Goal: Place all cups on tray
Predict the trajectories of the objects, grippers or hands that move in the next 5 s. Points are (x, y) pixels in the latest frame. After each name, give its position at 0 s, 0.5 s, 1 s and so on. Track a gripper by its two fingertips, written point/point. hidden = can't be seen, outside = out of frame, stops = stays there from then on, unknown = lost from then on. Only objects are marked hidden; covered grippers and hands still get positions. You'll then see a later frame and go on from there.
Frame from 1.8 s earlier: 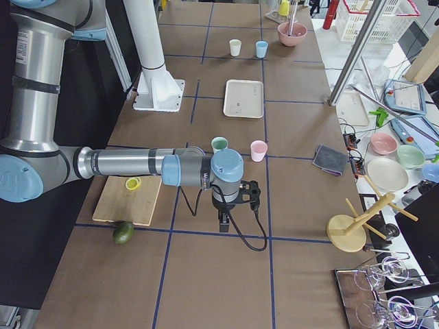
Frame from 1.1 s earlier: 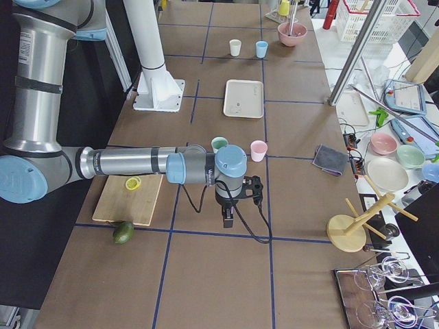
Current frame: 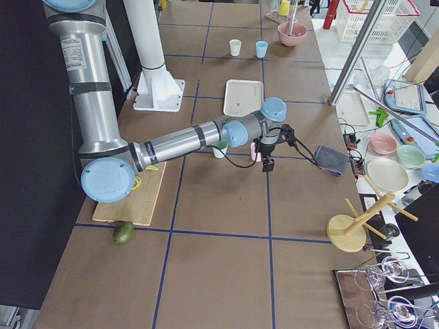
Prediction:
pink cup: (259, 151) (259, 151) (259, 151) (258, 151) (258, 150) (259, 139) (259, 128) (259, 116) (259, 104) stops
robot's right gripper: (256, 155)/(263, 173) (261, 141)/(268, 157) (258, 146)/(265, 160) (256, 150)/(262, 164) (258, 152)/(262, 161) (261, 153)/(261, 153) (259, 123)/(259, 124) (258, 106)/(258, 107) (257, 106)/(255, 109) (260, 100)/(255, 110) (264, 106)/(260, 119)

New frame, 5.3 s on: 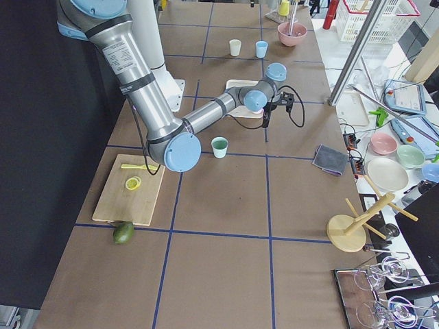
cream cup: (235, 47) (235, 47) (235, 47) (235, 47) (236, 49) (239, 54) (237, 65) (236, 72) (234, 80) stops
robot's left gripper: (253, 4)/(252, 9) (247, 24)/(246, 30) (240, 33)/(240, 40) (235, 37)/(235, 44) (233, 44)/(233, 46) (237, 48)/(237, 48) (235, 66)/(236, 66) (232, 77)/(232, 77) (230, 70)/(234, 76) (230, 51)/(232, 59) (230, 46)/(232, 54)
robot's right gripper: (268, 116)/(266, 131) (268, 147)/(271, 165) (265, 158)/(270, 175) (265, 158)/(270, 176) (265, 159)/(269, 176) (265, 159)/(269, 177) (264, 160)/(269, 178) (264, 160)/(269, 178) (264, 158)/(269, 176) (256, 150)/(257, 168) (235, 139)/(233, 155)

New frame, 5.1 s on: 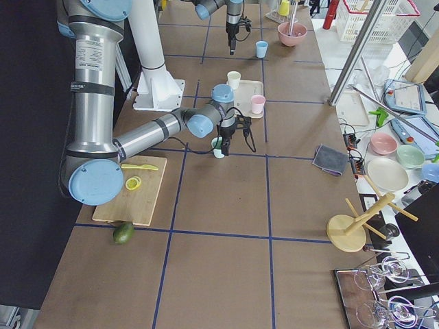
green cup: (219, 147) (220, 147) (220, 147) (221, 143) (226, 124) (232, 106) (234, 103) (235, 104) (236, 105) hidden hidden
robot's left gripper: (230, 46)/(232, 54) (230, 46)/(232, 54) (230, 46)/(232, 54) (230, 46)/(232, 54) (230, 46)/(232, 54) (230, 46)/(232, 54) (230, 46)/(232, 54) (230, 47)/(232, 55) (235, 43)/(236, 51) (249, 28)/(250, 36) (257, 31)/(258, 38)
robot's right gripper: (231, 139)/(228, 155) (219, 144)/(216, 160) (216, 148)/(215, 160) (220, 146)/(220, 148) (226, 125)/(226, 125) (230, 104)/(229, 105) (232, 104)/(232, 104) (236, 102)/(231, 108) (245, 101)/(238, 113) (247, 128)/(245, 144) (244, 143)/(245, 160)

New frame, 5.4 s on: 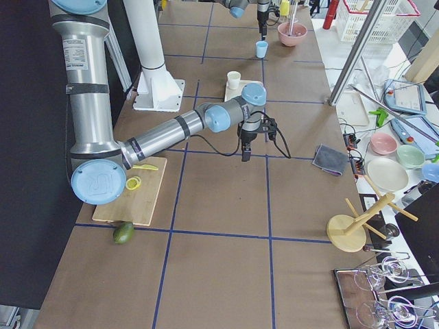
blue cup: (261, 49) (261, 49) (261, 49) (264, 51) (265, 57) (259, 69) (254, 81) stops
robot's left gripper: (261, 33)/(263, 39) (260, 37)/(263, 43) (257, 42)/(260, 48) (260, 48)/(260, 48) (265, 52)/(265, 53) (256, 71)/(256, 71) (248, 79)/(250, 80) (250, 74)/(254, 77) (250, 49)/(255, 56) (252, 21)/(251, 28) outside/(246, 5)
robot's right gripper: (244, 144)/(244, 161) (243, 144)/(244, 161) (242, 145)/(243, 162) (242, 145)/(242, 162) (242, 145)/(242, 162) (242, 145)/(242, 162) (242, 145)/(242, 162) (242, 145)/(242, 162) (241, 149)/(243, 167) (237, 168)/(241, 188) (232, 196)/(238, 218)

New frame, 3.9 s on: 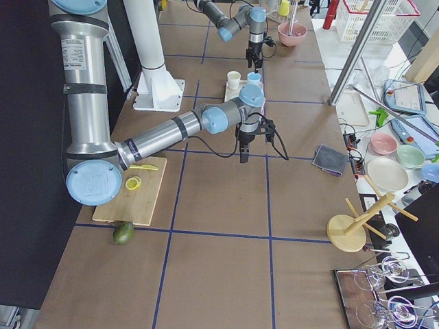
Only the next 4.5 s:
robot's left gripper: (250, 55)/(256, 62) (251, 27)/(251, 34) (252, 2)/(248, 9) outside/(239, 0) outside stops
robot's right gripper: (242, 147)/(242, 165) (238, 163)/(241, 182) (233, 189)/(239, 211) (225, 218)/(231, 242) (221, 224)/(226, 250) (218, 225)/(221, 251) (219, 224)/(222, 250) (221, 223)/(223, 249) stops

